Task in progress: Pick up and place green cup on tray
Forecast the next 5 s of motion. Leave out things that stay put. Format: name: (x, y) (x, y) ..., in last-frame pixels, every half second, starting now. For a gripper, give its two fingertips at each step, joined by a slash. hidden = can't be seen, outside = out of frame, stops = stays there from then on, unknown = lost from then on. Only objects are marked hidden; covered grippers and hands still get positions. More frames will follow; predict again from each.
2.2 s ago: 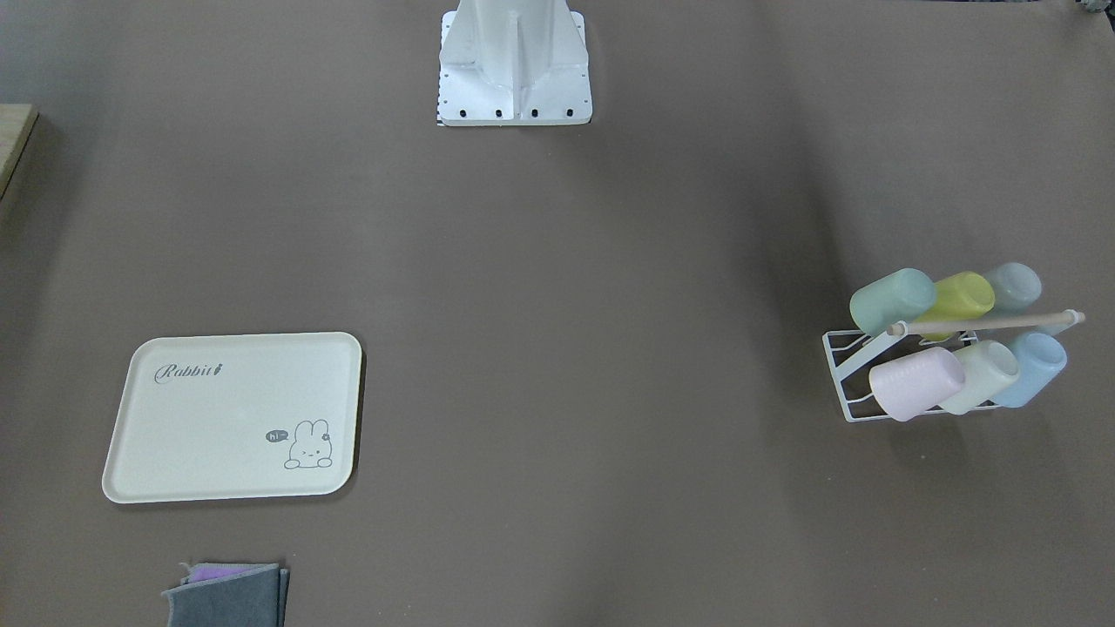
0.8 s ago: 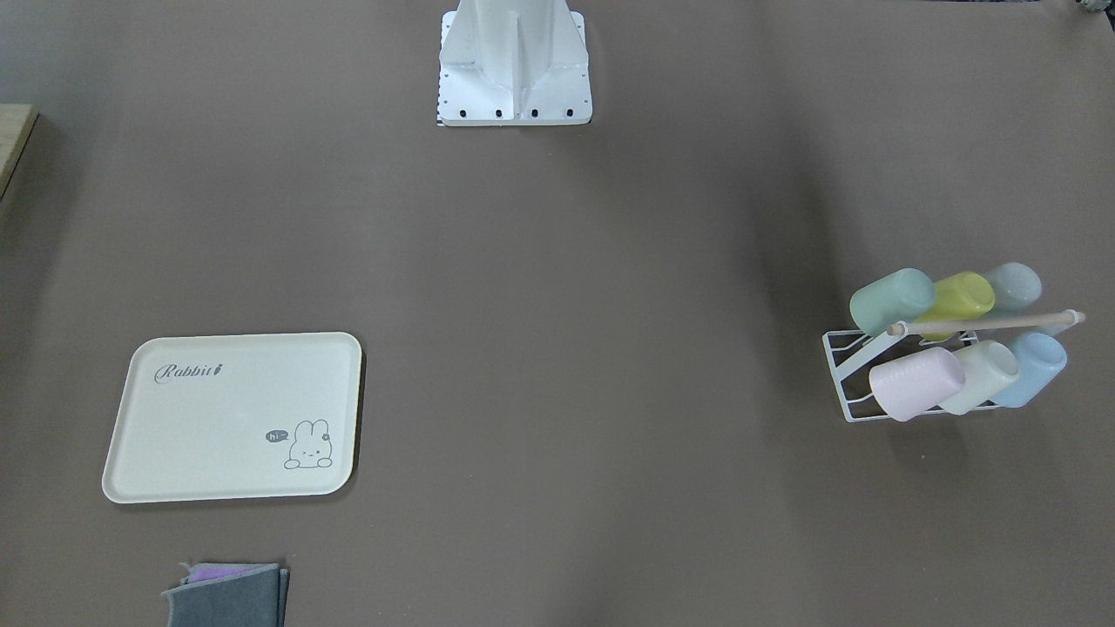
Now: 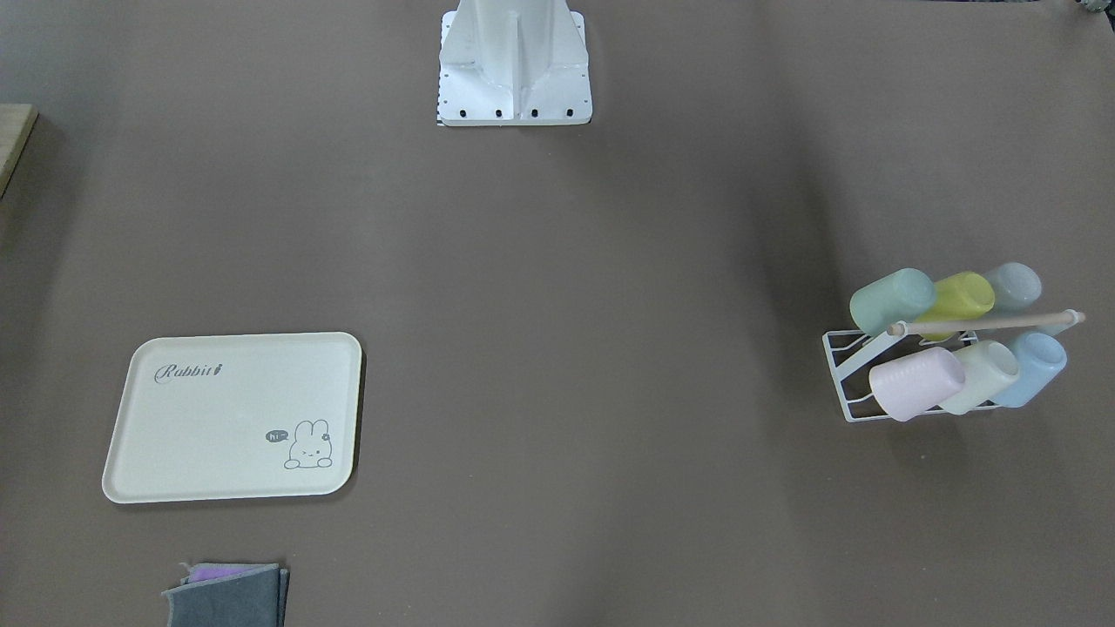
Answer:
robot's left gripper: outside outside outside outside outside/(1047, 152) (1061, 137)/(978, 121) (951, 137)/(885, 115) (878, 147)/(822, 126) (843, 196)/(807, 180) (830, 206)/(830, 192) (835, 217)/(869, 202)
robot's right gripper: outside outside outside (62, 343)/outside (125, 388)/(64, 398) (151, 406)/(94, 416) (153, 409)/(101, 419) (158, 420)/(119, 429) (156, 421)/(128, 427) (145, 422)/(139, 423) (145, 421)/(142, 422)

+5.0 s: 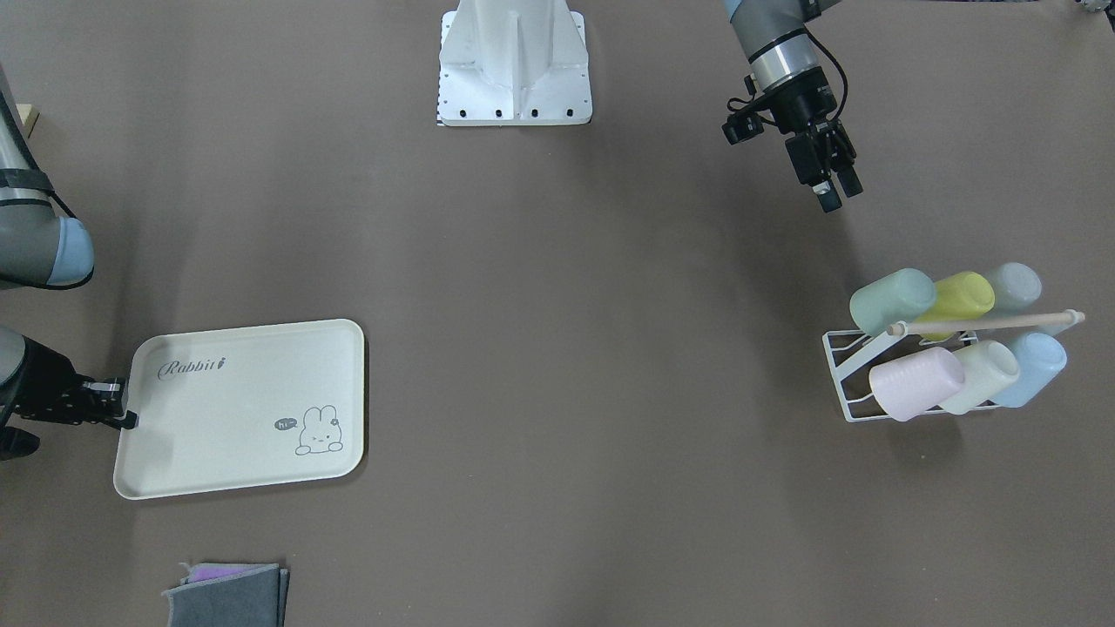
cream rabbit tray: (242, 408) (349, 386) (456, 364) (495, 349) (515, 336) (535, 324) (531, 324) (519, 329) stops
robot's left gripper: (835, 217)/(869, 202) (838, 238)/(879, 218) (834, 265)/(880, 246) (854, 281)/(900, 259) (870, 293)/(915, 269) (874, 302)/(919, 278) (882, 310)/(926, 284) (888, 317)/(932, 290) (890, 320)/(934, 293) (893, 323)/(933, 297) (899, 323)/(931, 303)
robot's right gripper: (144, 421)/(141, 422) (180, 416)/(177, 417) (334, 372)/(331, 372) (451, 332)/(448, 333) (470, 316)/(467, 317) (447, 325)/(444, 325) (423, 333)/(421, 334) (419, 339)/(402, 341) (360, 352)/(301, 355) (225, 354)/(166, 364) (104, 316)/(43, 337)

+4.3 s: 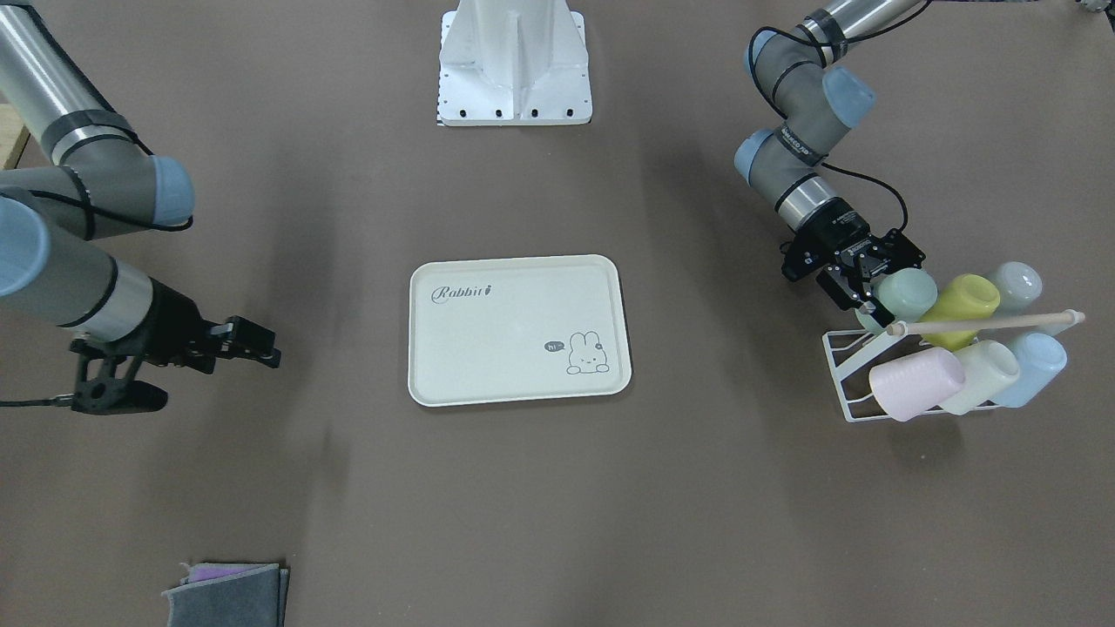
green cup: (897, 300) (897, 298) (897, 296) (902, 291) (924, 274) (922, 253) (914, 233) (891, 218) (838, 217) (756, 230) (674, 242)
robot's left gripper: (890, 322)/(934, 294) (900, 324)/(932, 303) (896, 321)/(928, 302) (900, 313)/(932, 295) (925, 295)/(957, 277) (922, 273)/(956, 260) (916, 248)/(942, 243) (897, 224)/(908, 226) (871, 232)/(850, 233) (823, 258)/(784, 254) (714, 278)/(667, 265)
robot's right gripper: (285, 357)/(227, 364) (149, 337)/(90, 353) (37, 289)/outside outside outside outside outside outside outside outside outside

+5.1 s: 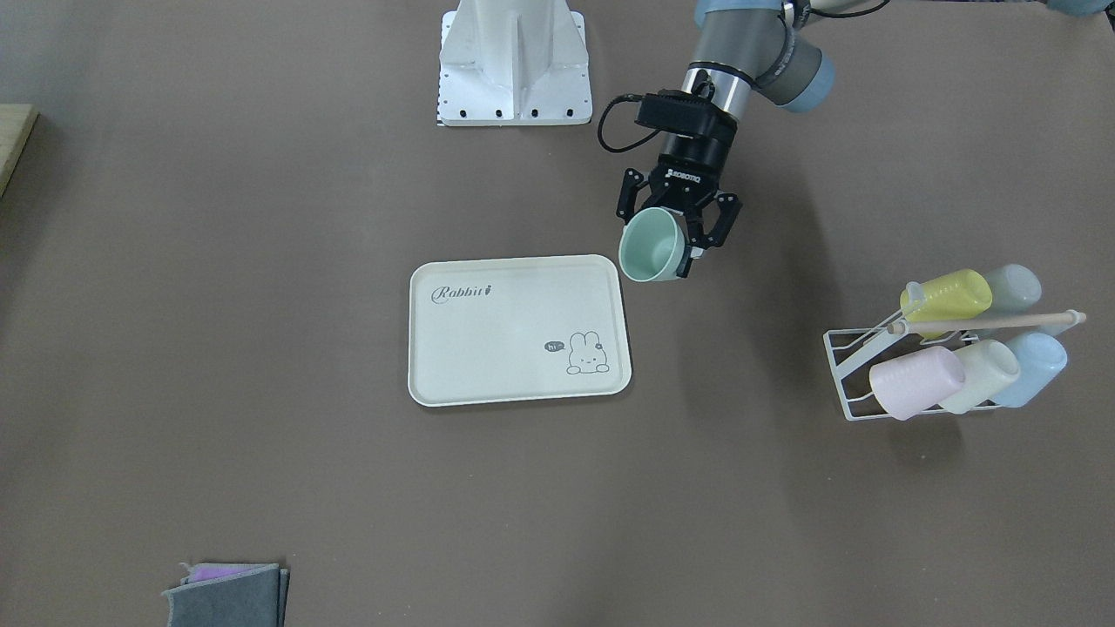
green cup: (653, 246) (583, 255) (532, 269) (520, 294) (515, 310) (521, 315) (527, 321) stops
robot's left gripper: (683, 277)/(637, 262) (587, 282)/(540, 261) (539, 303)/(500, 274) (519, 328)/(482, 298) (529, 340)/(493, 310) (535, 345)/(500, 316) (542, 350)/(508, 321) (542, 351)/(507, 322) (537, 347)/(500, 317) (544, 339)/(498, 296) (542, 323)/(495, 278)

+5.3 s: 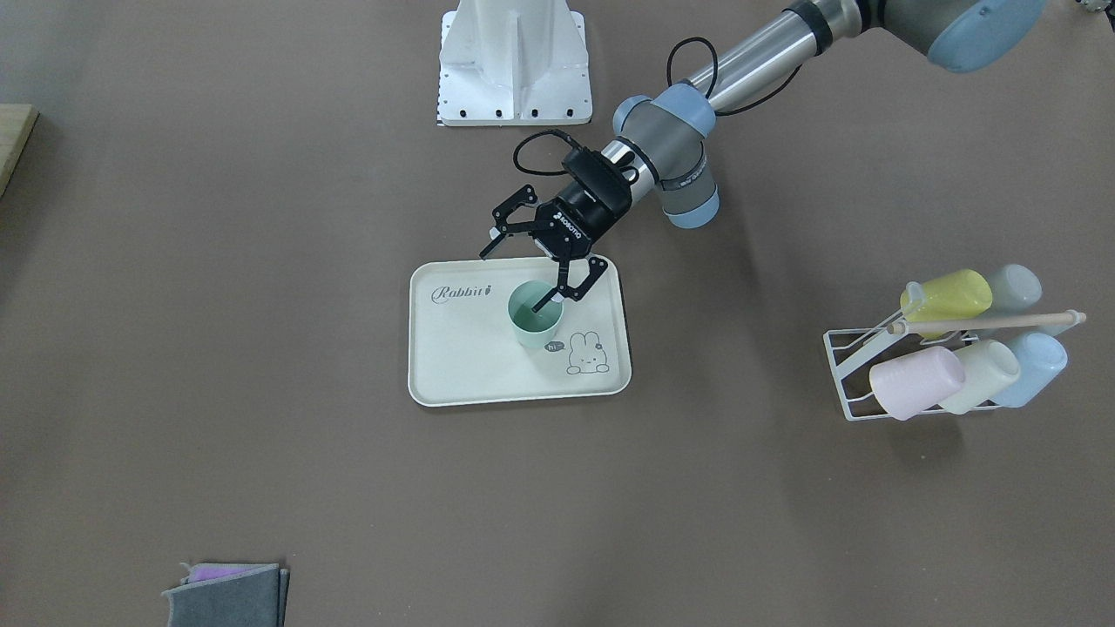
robot's left gripper: (532, 310)/(484, 261) (529, 309)/(474, 256) (560, 342)/(498, 288) (722, 382)/(640, 330) (864, 308)/(772, 270) (1020, 303)/(930, 268) outside outside outside stops

